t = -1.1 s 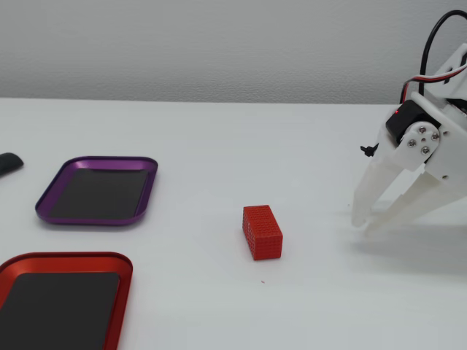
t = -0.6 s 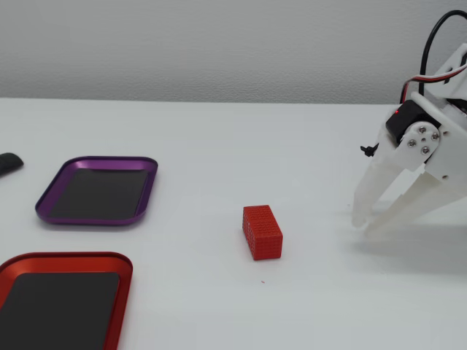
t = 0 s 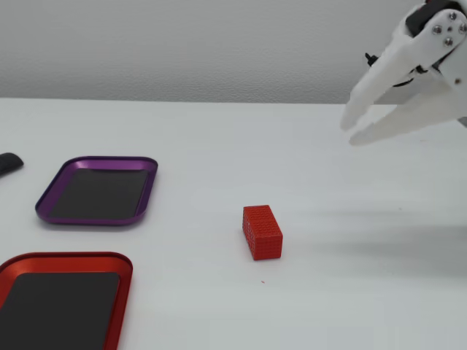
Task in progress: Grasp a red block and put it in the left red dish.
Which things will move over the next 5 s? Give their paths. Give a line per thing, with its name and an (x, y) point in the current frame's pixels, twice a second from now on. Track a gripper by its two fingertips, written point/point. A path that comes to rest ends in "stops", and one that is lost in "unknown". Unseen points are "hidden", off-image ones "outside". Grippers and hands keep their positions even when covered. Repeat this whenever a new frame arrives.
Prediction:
red block: (262, 232) (262, 232) (262, 232) (264, 229) (260, 175) (223, 136) (158, 226) (88, 331) (62, 335) (36, 338) (20, 341)
white robot gripper: (344, 128)/(352, 142) (291, 177)/(332, 190) (224, 207)/(304, 226) (229, 226)/(292, 239) (234, 170)/(276, 189) (191, 123)/(236, 158) (126, 211)/(177, 241) (54, 329)/(111, 339) (69, 212)/(144, 256) (84, 96)/(177, 172) (128, 54)/(219, 139)

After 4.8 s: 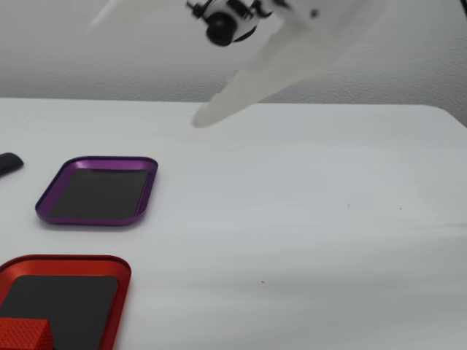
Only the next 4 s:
white robot gripper: (93, 26)/(196, 122) (180, 95)/(253, 163) (268, 164)/(310, 204) (356, 233)/(366, 245) stops

